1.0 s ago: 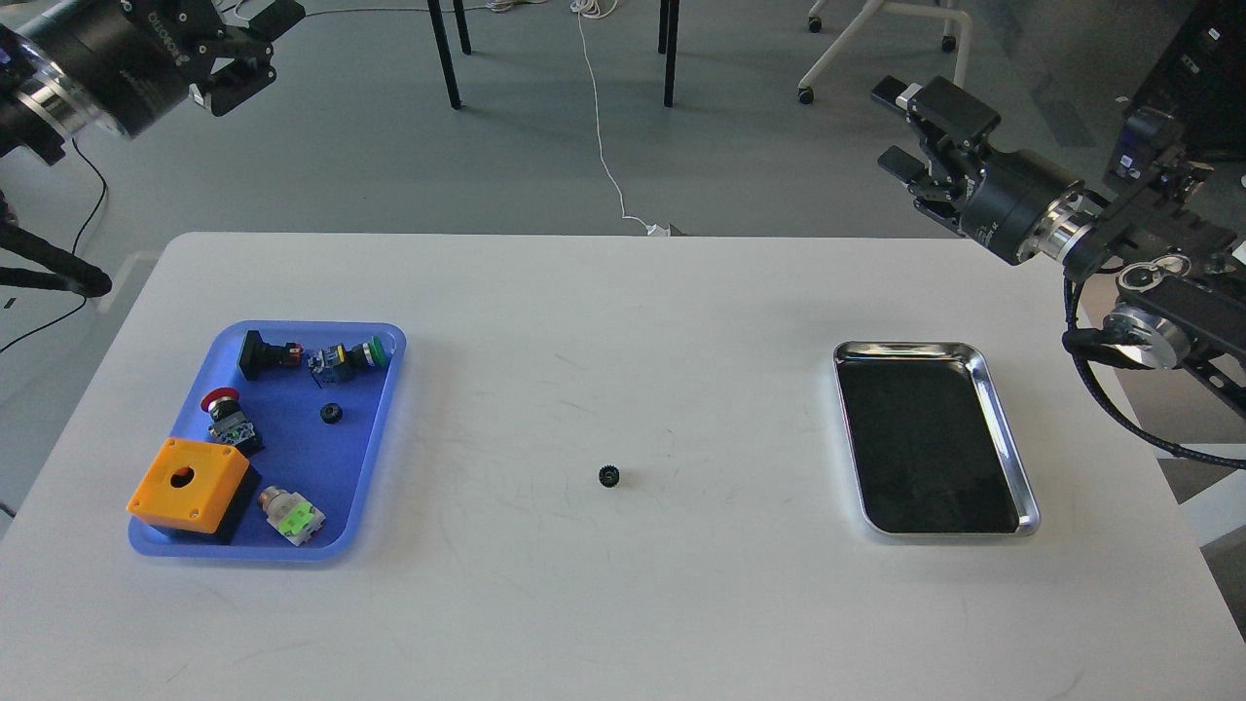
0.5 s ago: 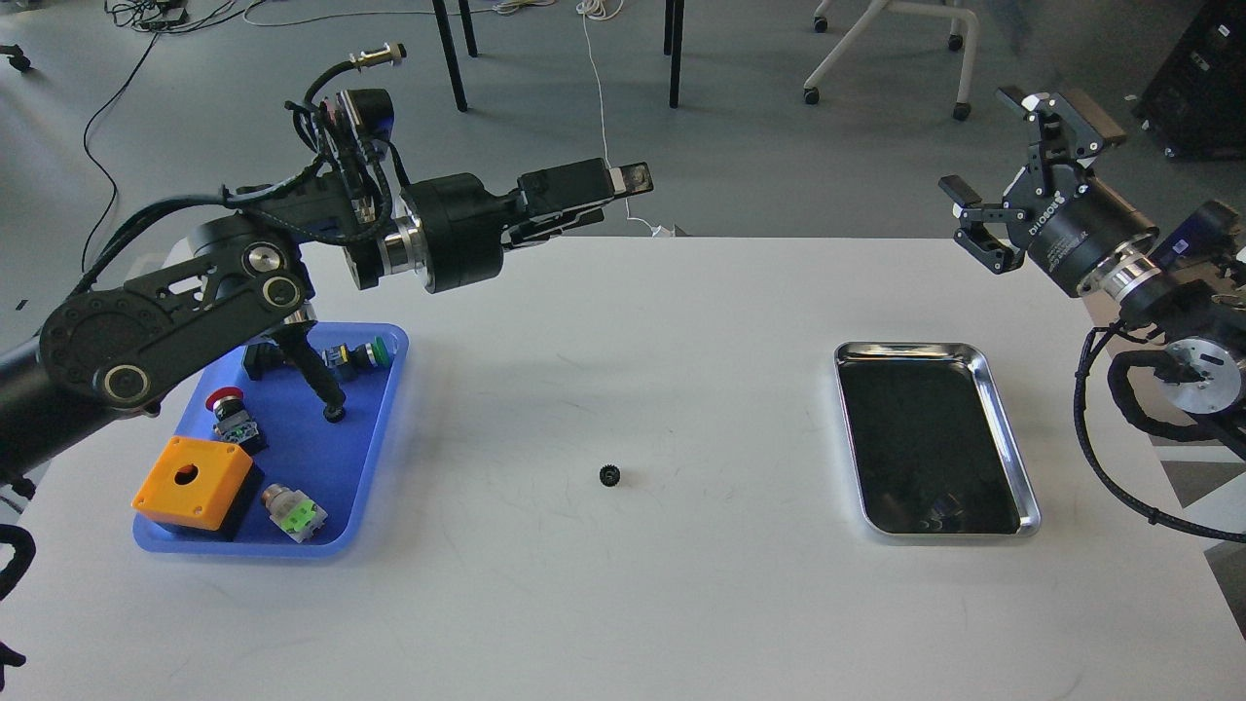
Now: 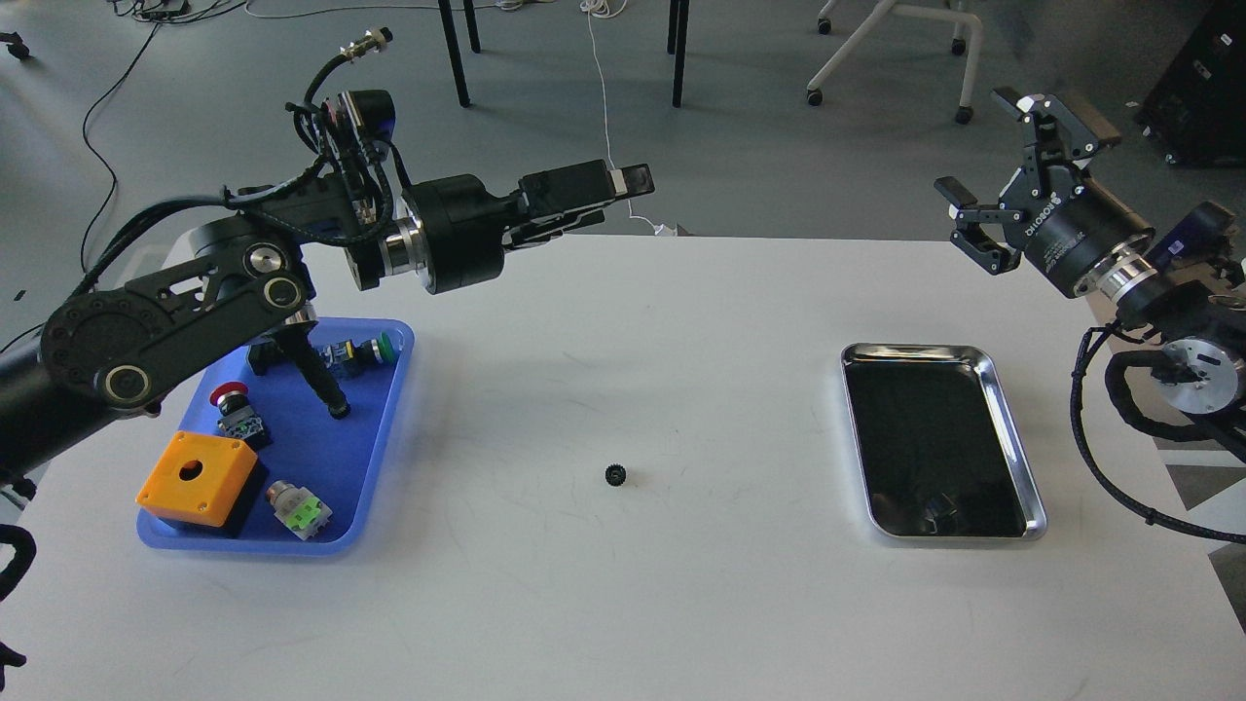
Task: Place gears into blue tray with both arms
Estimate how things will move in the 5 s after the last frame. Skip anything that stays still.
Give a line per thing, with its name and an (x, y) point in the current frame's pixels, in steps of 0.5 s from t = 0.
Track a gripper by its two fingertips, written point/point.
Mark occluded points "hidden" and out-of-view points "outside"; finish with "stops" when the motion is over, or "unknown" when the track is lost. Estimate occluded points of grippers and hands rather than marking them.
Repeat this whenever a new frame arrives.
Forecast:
small black gear: (613, 475) (613, 475) (613, 475) hidden (613, 475) (613, 475) (614, 475) (608, 464) (531, 373) (359, 419) (321, 448)
robot's left gripper: (643, 173)/(599, 207) (643, 173)/(600, 207) (711, 363)/(655, 347) (703, 424)/(650, 381) (677, 486)/(644, 435) (653, 489)/(632, 456) (627, 489)/(611, 465) (621, 476)/(615, 468) (492, 362)/(484, 353) (342, 428)/(331, 419) (336, 449)/(300, 421)
robot's right gripper: (995, 93)/(942, 176) (995, 93)/(943, 176) (1086, 153)/(1015, 227) (1074, 158)/(1003, 232) (1066, 160)/(996, 234) (1079, 158)/(1007, 233) stops

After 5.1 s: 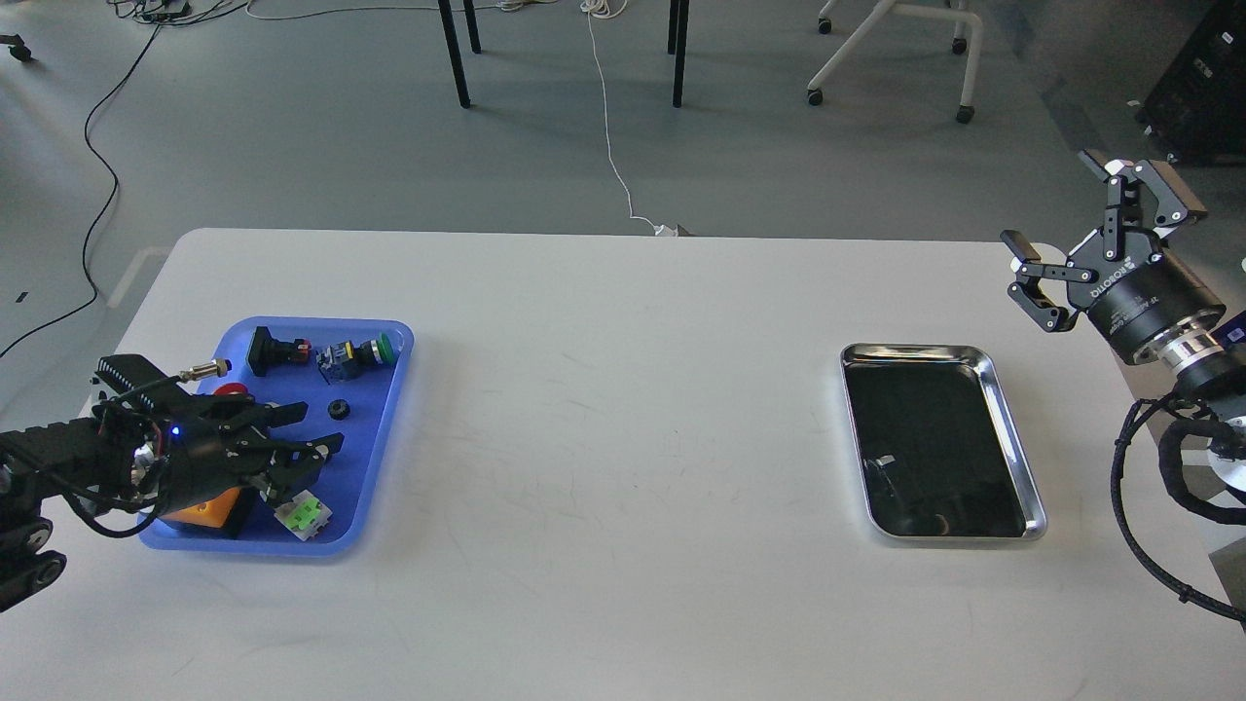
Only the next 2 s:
robot's left gripper: (342, 445)/(299, 411) (357, 217)/(306, 229) (289, 47)/(317, 126) (208, 69)/(285, 135) unknown
robot's right gripper: (1082, 153)/(1009, 228) (1128, 107)/(1043, 182) (1137, 55)/(1033, 121) (1102, 65)/(1005, 119) unknown

